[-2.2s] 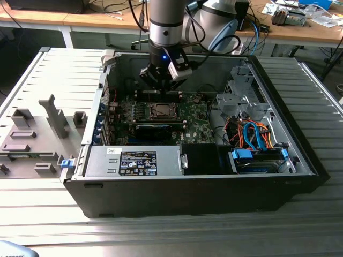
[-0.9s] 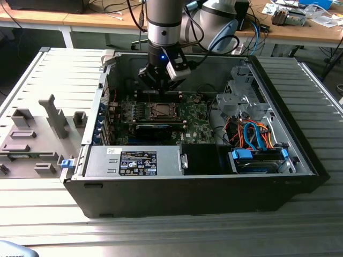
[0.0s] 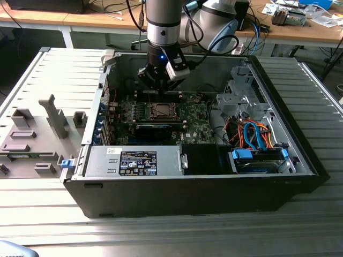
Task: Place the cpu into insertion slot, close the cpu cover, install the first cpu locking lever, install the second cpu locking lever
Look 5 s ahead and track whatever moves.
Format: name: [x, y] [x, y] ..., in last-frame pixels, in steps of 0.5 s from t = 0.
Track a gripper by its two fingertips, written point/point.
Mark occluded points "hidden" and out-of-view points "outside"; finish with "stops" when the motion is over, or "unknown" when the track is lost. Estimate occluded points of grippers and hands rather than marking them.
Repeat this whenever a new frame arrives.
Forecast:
gripper: [161, 101]/[161, 101] [161, 101]/[161, 101] [160, 101]/[160, 101] [160, 101]/[160, 101] [159, 101]/[159, 101] [159, 101]/[158, 101] [158, 101]/[158, 101] [156, 101]/[156, 101] [154, 101]/[154, 101] [152, 101]/[152, 101] [150, 101]/[150, 101]

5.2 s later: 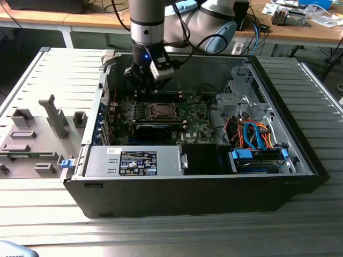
gripper: [149, 101]/[149, 101] [148, 101]/[147, 101] [146, 101]/[146, 101] [146, 101]/[146, 101] [145, 100]/[145, 100] [143, 100]/[143, 100] [143, 98]/[143, 98] [143, 97]/[143, 97] [143, 96]/[143, 96] [143, 93]/[143, 93] [143, 91]/[143, 91]

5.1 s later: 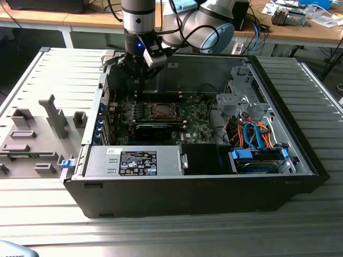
metal cpu locking lever: [149, 96] [149, 96] [149, 96] [149, 96] [149, 96] [149, 96] [149, 96] [150, 96] [156, 96] [159, 97] [160, 97]
gripper: [143, 91]/[143, 91] [143, 91]/[143, 91] [143, 91]/[143, 91] [143, 91]/[143, 91] [144, 91]/[144, 91] [145, 91]/[145, 91] [147, 91]/[147, 91] [148, 91]/[148, 91] [150, 91]/[150, 91] [151, 91]/[151, 91] [153, 91]/[153, 91]

